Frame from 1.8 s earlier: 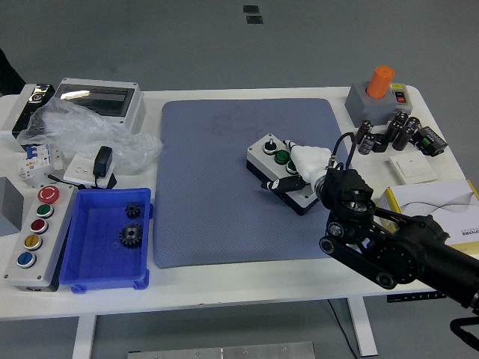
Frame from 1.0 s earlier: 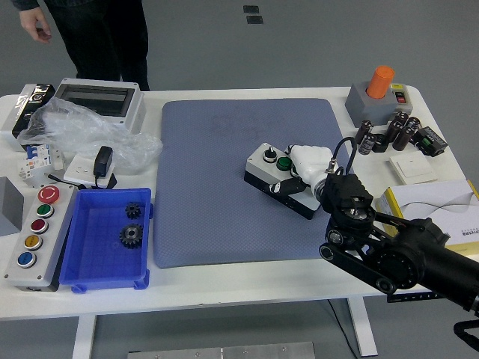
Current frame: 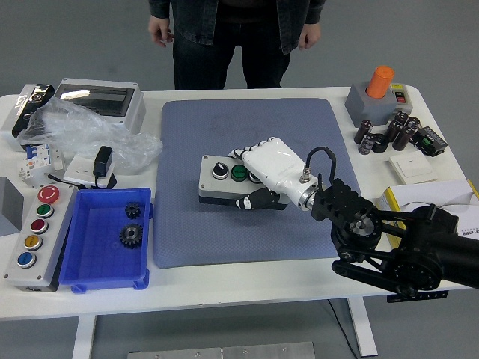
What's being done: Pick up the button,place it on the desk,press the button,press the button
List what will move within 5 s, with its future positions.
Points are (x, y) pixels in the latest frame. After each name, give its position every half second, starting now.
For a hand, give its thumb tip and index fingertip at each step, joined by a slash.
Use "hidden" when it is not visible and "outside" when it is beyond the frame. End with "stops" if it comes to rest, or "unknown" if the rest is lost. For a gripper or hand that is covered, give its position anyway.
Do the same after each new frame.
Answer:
grey four-button control box: (245, 182) (246, 182) (252, 183) (259, 183) (263, 187) stops
white five-fingered robot hand: (237, 203)/(229, 155) (239, 203)/(228, 156) (245, 203)/(233, 157) (252, 203)/(241, 157) (255, 204)/(246, 161) (254, 205)/(238, 161) (255, 197)/(238, 150) (267, 178)/(260, 119) (292, 173)/(293, 122) (304, 178)/(297, 153) (302, 175)/(289, 163)
human hand on the left: (166, 39)/(165, 46) (176, 55)/(173, 62) (180, 63)/(176, 69) (180, 64)/(177, 70) (180, 64)/(177, 70) (178, 62)/(174, 69) (179, 62)/(175, 69) (177, 59)/(173, 66) stops
human hand on the right: (301, 47)/(305, 49) (300, 50)/(304, 49) (300, 50)/(305, 49) (301, 50)/(305, 49) (301, 50)/(305, 49) (298, 55)/(303, 54) (298, 57)/(304, 55) stops

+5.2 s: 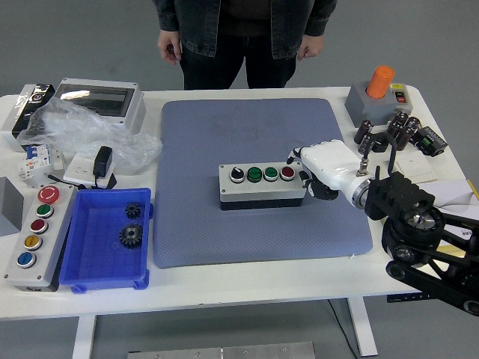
white five-fingered robot hand: (301, 174)/(288, 162) (300, 177)/(288, 167) (299, 180)/(288, 169) (300, 185)/(290, 171) (296, 127)/(281, 116) (297, 119)/(310, 59) (350, 86)/(387, 16) (370, 72)/(416, 0) (371, 80)/(417, 12) (364, 106)/(405, 41) (351, 121)/(390, 51)
human hand on the left: (180, 58)/(175, 64) (181, 58)/(177, 64) (179, 56)/(174, 61) (172, 43)/(168, 49) outside outside outside outside outside outside outside
human hand on the right: (299, 59)/(304, 58) (299, 57)/(304, 56) (297, 58)/(302, 55) (290, 66)/(295, 64) (219, 56)/(227, 52) outside outside outside outside outside outside

